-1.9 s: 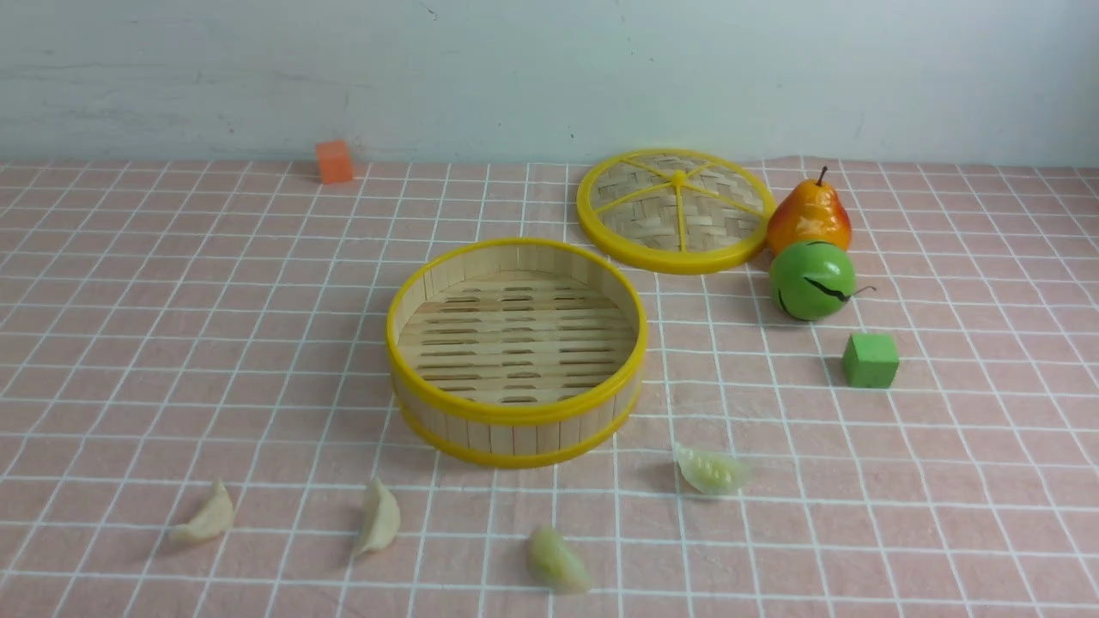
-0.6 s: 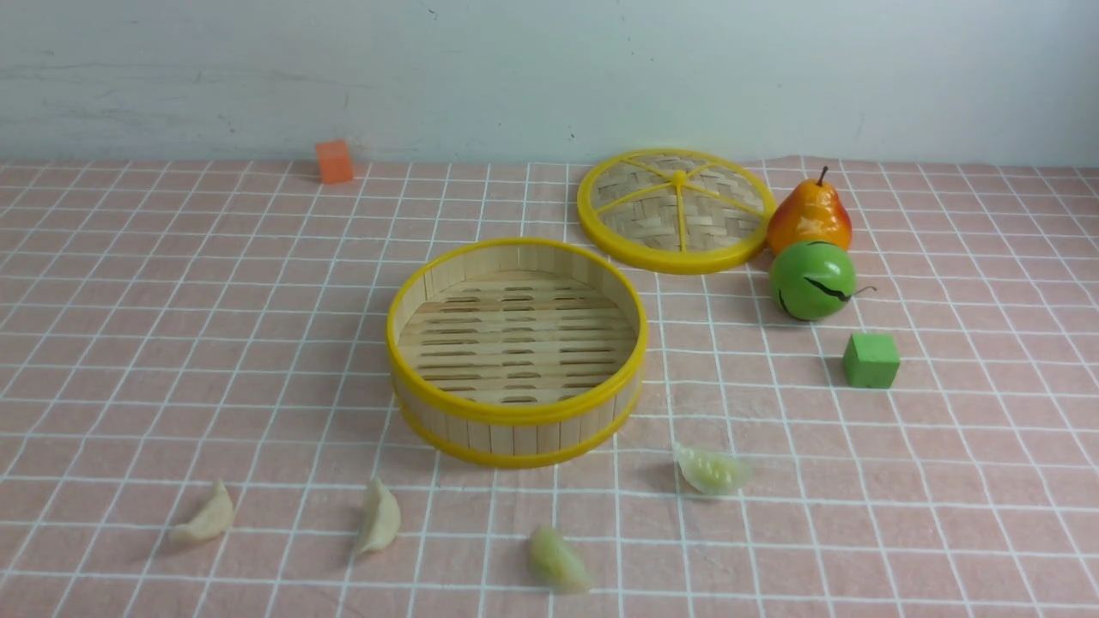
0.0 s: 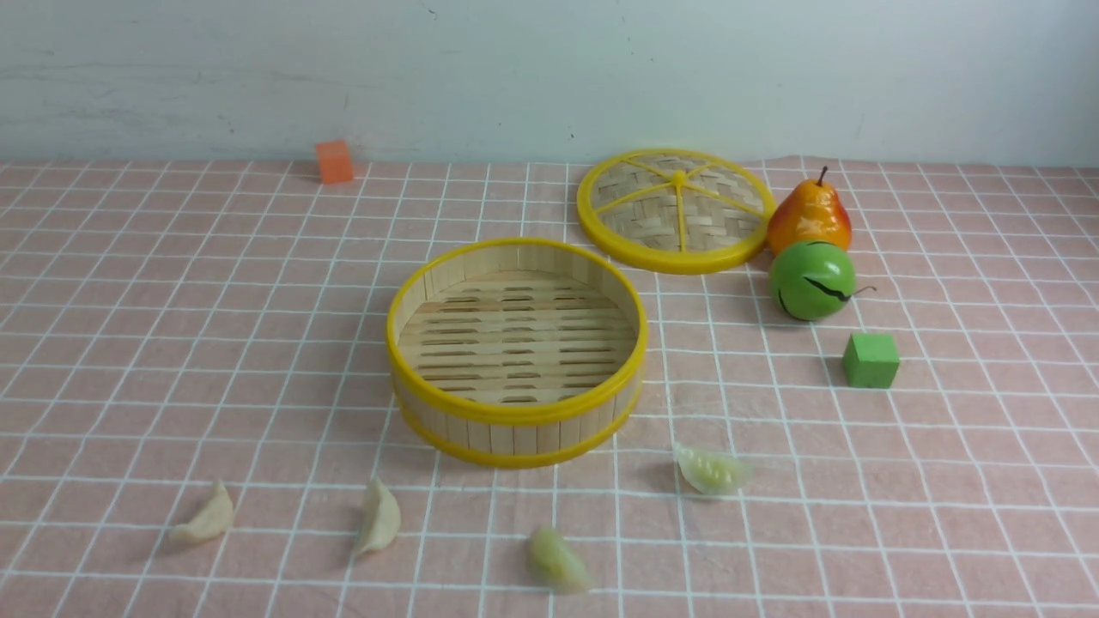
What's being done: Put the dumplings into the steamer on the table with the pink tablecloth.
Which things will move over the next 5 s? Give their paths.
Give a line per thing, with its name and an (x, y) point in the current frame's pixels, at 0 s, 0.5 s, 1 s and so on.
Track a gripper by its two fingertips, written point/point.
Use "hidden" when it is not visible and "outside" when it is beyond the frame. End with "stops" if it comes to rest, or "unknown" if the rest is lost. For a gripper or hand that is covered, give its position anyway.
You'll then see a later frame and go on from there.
small white dumpling: (206, 518) (206, 518) (206, 518) (206, 519) (206, 521) (206, 523) (346, 440) (520, 335) (557, 316) stops
robot's left gripper: outside (71, 613)/(66, 583) (3, 584)/(3, 584) (125, 503)/(196, 503) (170, 505)/(258, 511) (194, 524)/(248, 520) (296, 390)/(334, 391) (556, 296)/(588, 298) (532, 288)/(588, 291) (330, 181)/(412, 200) (327, 494)/(398, 505)
robot's right gripper: outside outside outside outside outside outside (971, 616)/(974, 614) outside outside outside outside

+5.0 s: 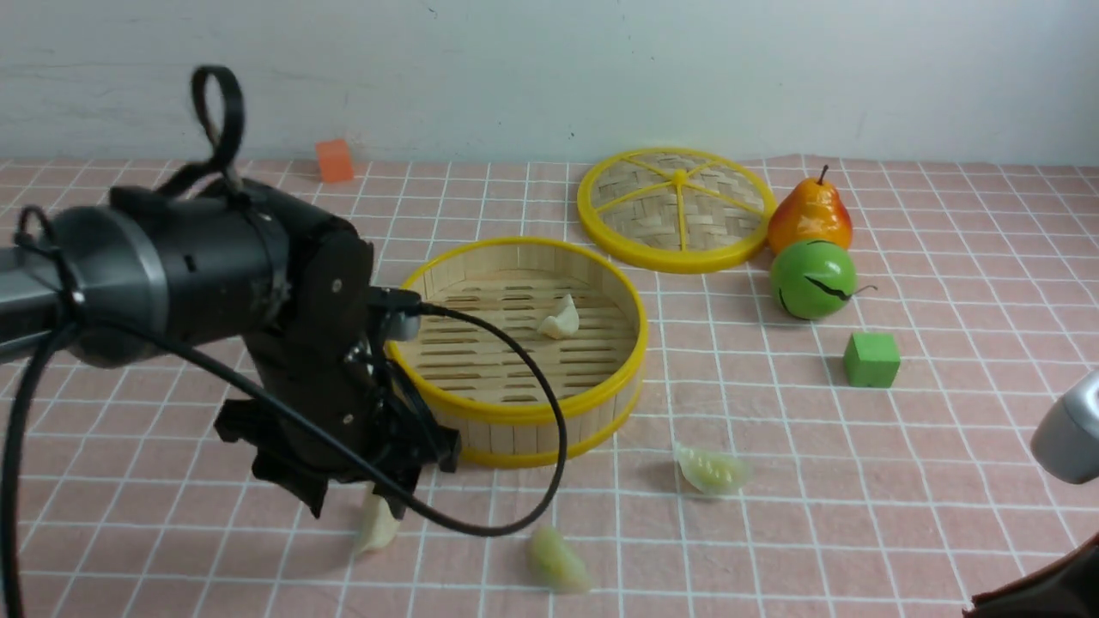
white dumpling: (378, 518) (397, 477) (460, 281) (492, 312) (505, 325) (505, 326) (505, 326) (505, 326) hidden (505, 326) (505, 326)
pale green dumpling: (556, 560) (556, 560) (556, 560) (556, 560) (556, 560) (556, 560) (559, 557) hidden (505, 378) stops
robot's left gripper: (327, 494)/(398, 505) (373, 519)/(407, 523) (467, 269)/(501, 273) (494, 329)/(527, 334) (396, 147)/(462, 154) (85, 38)/(104, 39) outside outside outside stops
robot's right gripper: outside outside (959, 599)/(970, 588) outside (808, 559)/(814, 550) (570, 547)/(591, 517) (529, 592)/(570, 536) (478, 391)/(502, 364) (480, 392)/(504, 372) (500, 295)/(565, 245) (744, 380)/(795, 336)

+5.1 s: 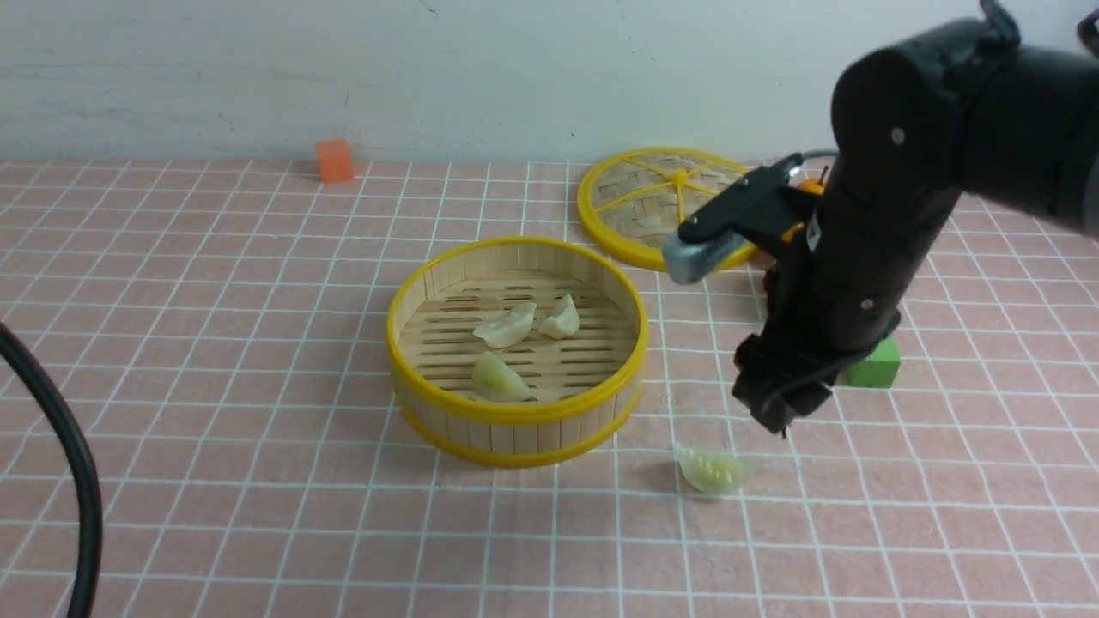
pale green dumpling: (711, 470) (714, 472) hidden hidden hidden hidden (546, 364) stops
robot's left gripper: outside outside outside outside outside outside (27, 476)/(42, 478) (98, 520)/(110, 522) (115, 560)/(128, 563) (121, 592)/(137, 595) (121, 592)/(138, 595)
robot's right gripper: (757, 421)/(803, 377) (678, 496)/(711, 451) (676, 462)/(695, 433) (540, 342)/(565, 317) (534, 382)/(582, 335) (630, 189)/(649, 172) (753, 212)/(753, 211) (915, 314)/(916, 313) (918, 348)/(921, 345) (917, 349)/(922, 345) (1018, 328)/(1026, 321)

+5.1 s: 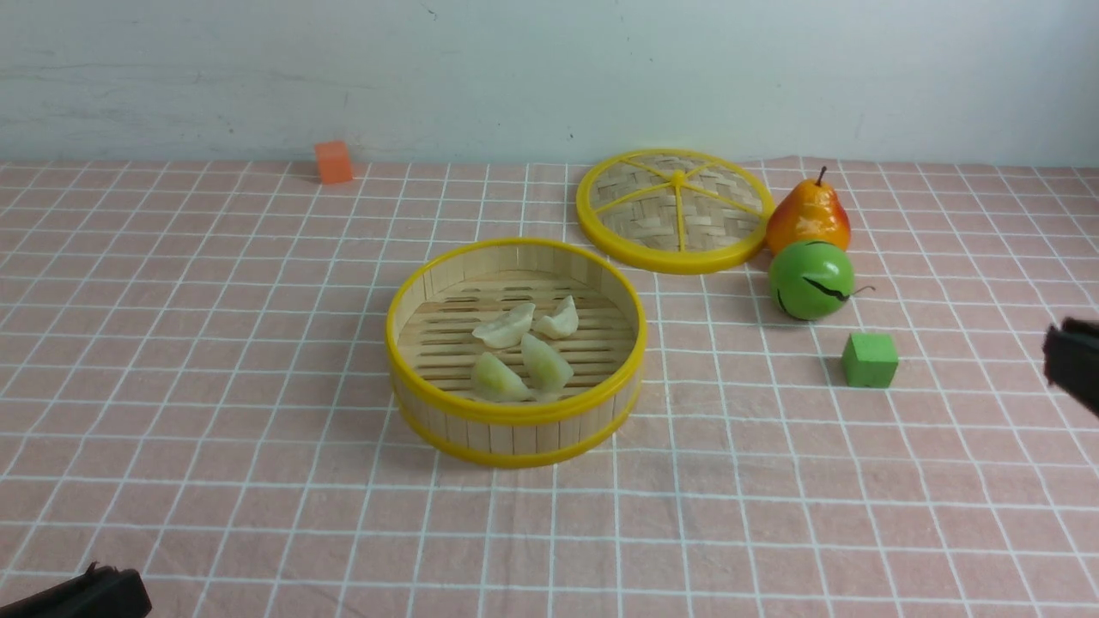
robot's left gripper: (121, 592)/(138, 596) (120, 593)/(139, 597) (120, 594)/(139, 598) (119, 594)/(141, 599) (118, 594)/(141, 599) (111, 583)/(111, 583) outside outside stops
robot's right gripper: (1034, 355)/(1044, 348) outside outside outside outside outside stops

